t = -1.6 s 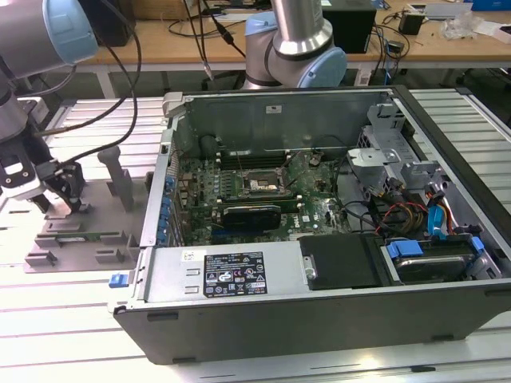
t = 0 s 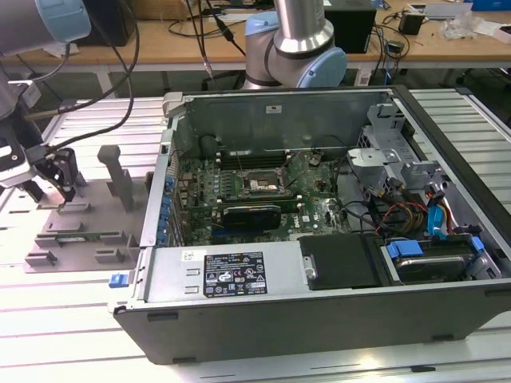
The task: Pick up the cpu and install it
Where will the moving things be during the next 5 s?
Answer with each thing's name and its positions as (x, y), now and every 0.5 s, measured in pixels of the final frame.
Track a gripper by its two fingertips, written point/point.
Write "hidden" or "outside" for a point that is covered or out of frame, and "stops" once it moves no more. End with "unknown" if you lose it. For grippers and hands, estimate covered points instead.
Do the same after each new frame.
silver CPU chip: (53, 199) (50, 195) (48, 192) (46, 188) (44, 185) (41, 181) (37, 176) (34, 172) (32, 168) (28, 163) (24, 158)
gripper: (68, 198)/(42, 198) (67, 194)/(40, 195) (65, 191)/(38, 192) (63, 186)/(35, 187) (60, 183)/(33, 184) (58, 179)/(30, 180) (55, 174)/(26, 175) (52, 170)/(23, 170) (50, 166)/(21, 167) (47, 161)/(17, 162) (44, 156)/(14, 157)

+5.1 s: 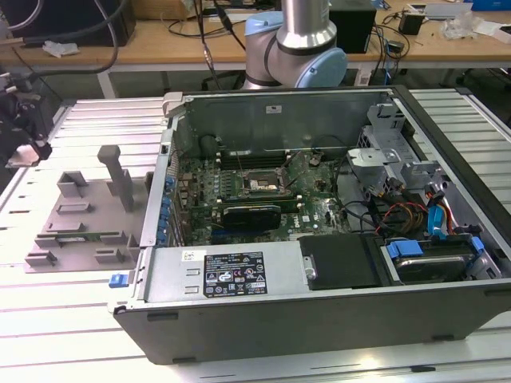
silver CPU chip: (23, 156) (19, 151) (15, 146) (12, 139) (8, 132) (5, 126) (2, 119) (5, 119) (8, 119) (11, 118) (14, 118)
gripper: (43, 155)/(13, 156) (40, 148)/(9, 149) (37, 144)/(5, 144) (34, 140)/(3, 141) (30, 133)/outside (26, 126)/outside (21, 118)/outside (20, 116)/outside (20, 116)/outside (26, 116)/outside (34, 116)/(0, 117)

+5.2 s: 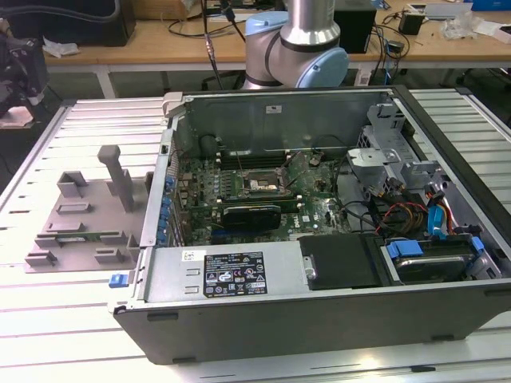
silver CPU chip: (15, 118) (26, 118) (38, 117) (53, 117) (64, 116) (75, 115) (84, 115) (93, 114) (106, 114) (117, 113) (127, 113)
gripper: (37, 116)/(4, 116) (49, 115)/(16, 116) (60, 115)/(27, 116) (75, 115)/(41, 116) (88, 115)/(54, 116) (98, 115)/(65, 115) (105, 114)/(72, 115) (115, 114)/(82, 115) (125, 114)/(92, 115) (139, 114)/(106, 115) (148, 114)/(115, 115)

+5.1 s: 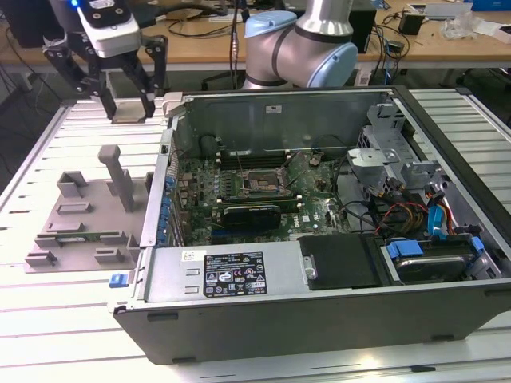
silver CPU chip: (129, 113) (145, 112) (160, 111) (176, 111) (188, 110) (200, 110) (213, 109) (225, 109) (229, 112) (232, 115) (235, 119)
gripper: (150, 114)/(117, 115) (164, 113)/(132, 114) (181, 113)/(148, 114) (197, 113)/(165, 114) (214, 113)/(181, 114) (232, 112)/(200, 113) (242, 112)/(210, 113) (243, 113)/(211, 114) (251, 116)/(219, 116) (256, 121)/(226, 122) (257, 124)/(227, 124)

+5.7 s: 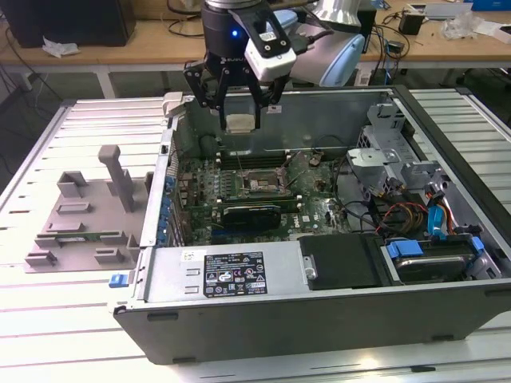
silver CPU chip: (240, 124) (243, 128) (245, 132) (248, 136) (249, 139) (251, 142) (254, 144) (255, 146) stops
gripper: (256, 127)/(227, 128) (258, 130)/(230, 131) (261, 134)/(232, 135) (262, 138)/(235, 139) (264, 143)/(237, 144) (264, 144)/(237, 145) (267, 147)/(242, 148) (270, 150)/(245, 151) stops

